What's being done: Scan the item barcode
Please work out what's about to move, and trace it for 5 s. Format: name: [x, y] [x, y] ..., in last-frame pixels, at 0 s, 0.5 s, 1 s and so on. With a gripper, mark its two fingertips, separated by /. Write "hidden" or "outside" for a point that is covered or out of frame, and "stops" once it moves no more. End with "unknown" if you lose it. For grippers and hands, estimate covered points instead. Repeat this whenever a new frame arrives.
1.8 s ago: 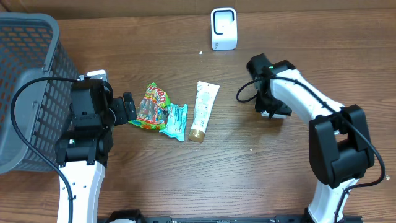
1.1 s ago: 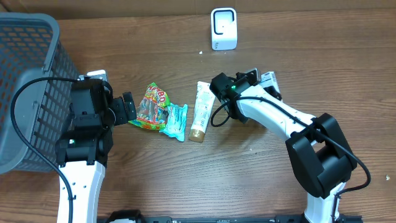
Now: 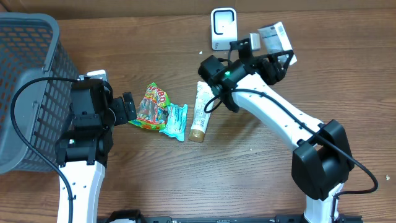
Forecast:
small white box: [278, 45] [238, 42] [239, 30] [241, 18] [241, 10] [231, 15] [222, 20] [219, 19] [221, 16] [220, 14] [225, 25]
robot's right gripper: [276, 57]/[289, 55] [236, 56]/[249, 53] [225, 56]/[236, 51] [209, 60]/[225, 51] [239, 2]/[249, 1] [220, 16]/[221, 22] [218, 30]/[218, 34] [219, 31]/[221, 36] [219, 19]/[221, 25] [218, 20]/[219, 24] [224, 22]/[225, 27]

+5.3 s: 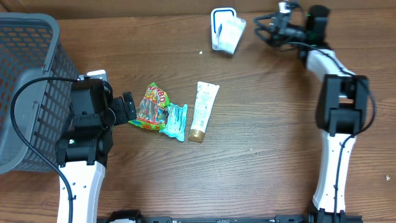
small white box: [230, 35] [228, 49] [226, 64] [226, 64] [226, 64] [228, 65] [248, 85] [295, 92] [323, 101] [327, 102] [327, 102]
robot's right gripper: [259, 22]/[260, 30] [281, 28]/[288, 39] [256, 36]/[280, 39] [222, 52]/[247, 46] [220, 64]/[245, 58] [221, 69]/[236, 65] [237, 90]/[252, 89] [302, 93]/[316, 99] [311, 90]/[339, 102] [252, 72]/[276, 79] [201, 101]/[221, 99]

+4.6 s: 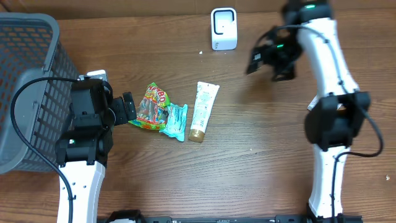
white tube with gold cap: [203, 111] [204, 112] [205, 114] [210, 115] [229, 113] [233, 111] [233, 111] [233, 112] [235, 114] [230, 106] [226, 98]
robot's right gripper: [242, 77]/[266, 83] [194, 101]/[213, 98] [179, 109]/[197, 107] [189, 117]/[209, 115] [222, 97]/[244, 94] [225, 94]/[249, 95] [224, 109]/[247, 111] [227, 101]/[244, 100] [237, 106]/[247, 106] [241, 107]/[244, 109] [233, 92]/[234, 93]

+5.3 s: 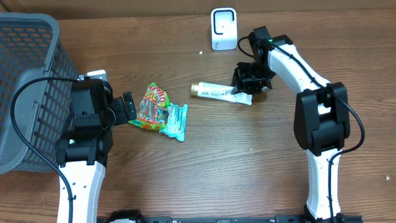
white tube with gold cap: [223, 93] [225, 91] [226, 90] [226, 90] [226, 91] [230, 89] [231, 87] [237, 78] [243, 68] [242, 73] [247, 57]
robot's right gripper: [232, 89]/[233, 93] [234, 80]/[244, 93] [233, 66]/[259, 64] [233, 83]/[246, 65] [235, 94]/[239, 87] [229, 101]/[249, 99] [221, 97]/[236, 94] [229, 101]/[230, 101] [243, 82]/[243, 82] [243, 89]/[243, 88] [244, 74]/[244, 73]

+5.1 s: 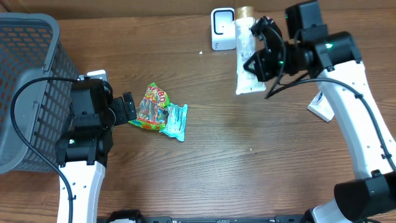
white tube with gold cap: [248, 53] [249, 17] [245, 10] [236, 9] [245, 9] [245, 10] [243, 19] [241, 17] [240, 11] [239, 12] [239, 7]
robot's right gripper: [246, 66]/[247, 65] [257, 12]/[258, 11] [246, 18]/[246, 17] [240, 15]/[240, 14] [252, 12]/[252, 12] [251, 16]/[252, 16] [250, 26]/[251, 25] [250, 23]/[250, 23] [249, 12]/[249, 12] [249, 13]/[249, 12] [242, 26]/[243, 25]

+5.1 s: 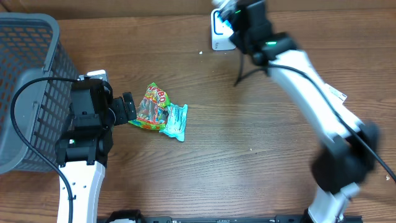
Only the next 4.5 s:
small white box: [327, 102] [327, 102] [327, 102] [331, 105] [348, 118] [352, 123] stops
white tube with gold cap: [239, 6] [329, 43] [311, 74] [322, 89] [337, 92] [343, 103] stops
teal snack packet: [175, 121] [175, 121] [175, 121] [175, 121] [175, 121] [175, 121] [175, 121] [174, 122] [191, 119] [209, 116]
robot's right gripper: [246, 23]/[247, 23] [321, 55]/[322, 55] [305, 81]/[306, 81] [316, 94]/[316, 94] [319, 81]/[335, 96] [250, 64]/[270, 70] [184, 99]/[205, 101] [173, 116]/[188, 116] [197, 115]/[199, 115] [215, 102]/[232, 96]

